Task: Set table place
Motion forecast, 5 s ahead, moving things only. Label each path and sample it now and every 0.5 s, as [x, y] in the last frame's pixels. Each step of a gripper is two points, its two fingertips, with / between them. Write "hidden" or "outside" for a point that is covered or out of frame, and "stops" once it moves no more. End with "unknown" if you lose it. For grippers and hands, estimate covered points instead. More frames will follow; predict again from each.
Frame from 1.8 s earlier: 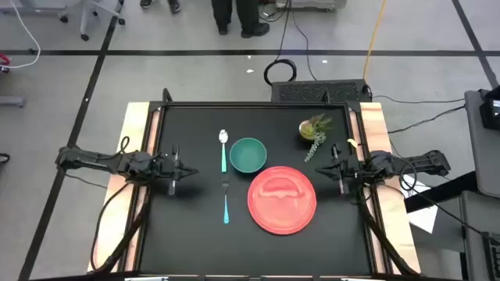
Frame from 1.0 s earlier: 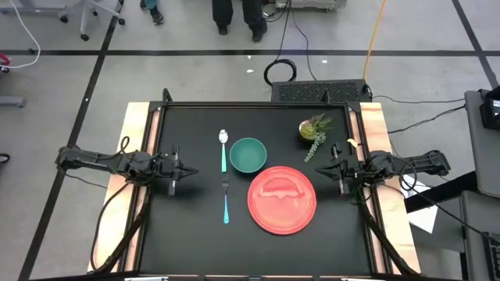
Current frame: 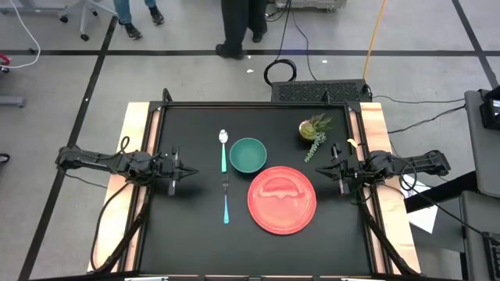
right gripper: [316, 169]/[316, 170] [316, 169]/[316, 170] [316, 169]/[316, 170] [316, 169]/[316, 170] [316, 169]/[316, 170] [316, 169]/[316, 170] [316, 169]/[316, 170] [315, 166]/[315, 168] [314, 163]/[314, 164] [313, 159]/[313, 161] [303, 151]/[303, 152]

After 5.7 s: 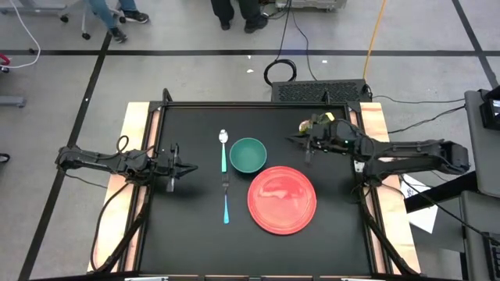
right gripper: [286, 137]/[286, 138] [281, 134]/[281, 136] [266, 130]/[266, 131] [254, 126]/[254, 128] [248, 125]/[248, 127] [242, 125]/[242, 126] [240, 128]/[240, 130] [240, 130]/[240, 132] [244, 130]/[244, 131] [245, 130]/[247, 134] [247, 129]/[250, 139]

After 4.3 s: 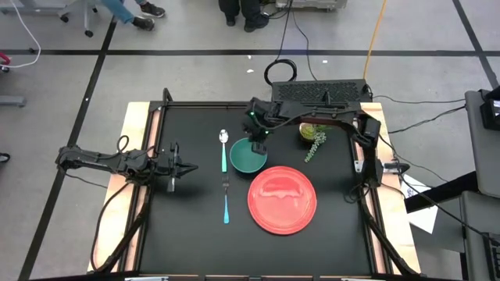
right gripper: [245, 130]/[245, 132] [246, 129]/[249, 138] [248, 130]/[250, 141] [249, 130]/[251, 143] [252, 132]/[252, 146] [257, 137]/[254, 148] [256, 138]/[253, 148] stops

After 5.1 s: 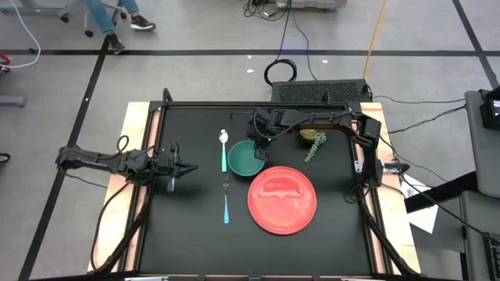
green bowl: [246, 158] [249, 159] [251, 160] [251, 158] [251, 158] [257, 158] [260, 158] [262, 159] [266, 161] [276, 164] [281, 171]
right gripper: [256, 141]/[254, 148] [257, 143]/[256, 147] [258, 143]/[256, 147] [257, 141]/[256, 145] [258, 140]/[256, 144] [262, 140]/[260, 144] [265, 140]/[263, 144] [267, 141]/[265, 145] [271, 142]/[269, 146] [280, 146]/[278, 150] [285, 153]/[283, 157]

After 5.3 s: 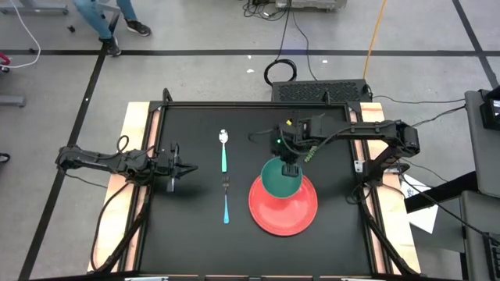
green bowl: [281, 177] [285, 191] [285, 195] stops
right gripper: [285, 158]/[284, 162] [288, 172]/[287, 176] [288, 177]/[287, 181] stops

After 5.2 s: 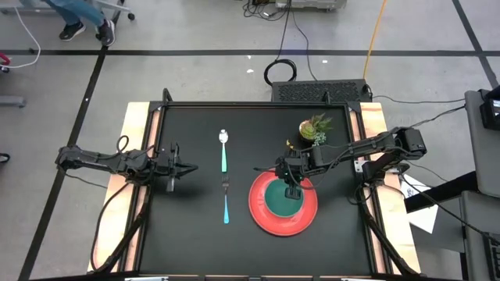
right gripper: [288, 180]/[287, 184] [288, 180]/[286, 185] [287, 176]/[284, 186] [287, 172]/[284, 182] [284, 169]/[283, 175] [290, 164]/[290, 167] [298, 166]/[298, 168] [301, 171]/[301, 173] [303, 175]/[303, 176] [307, 174]/[307, 175] [309, 173]/[309, 175]

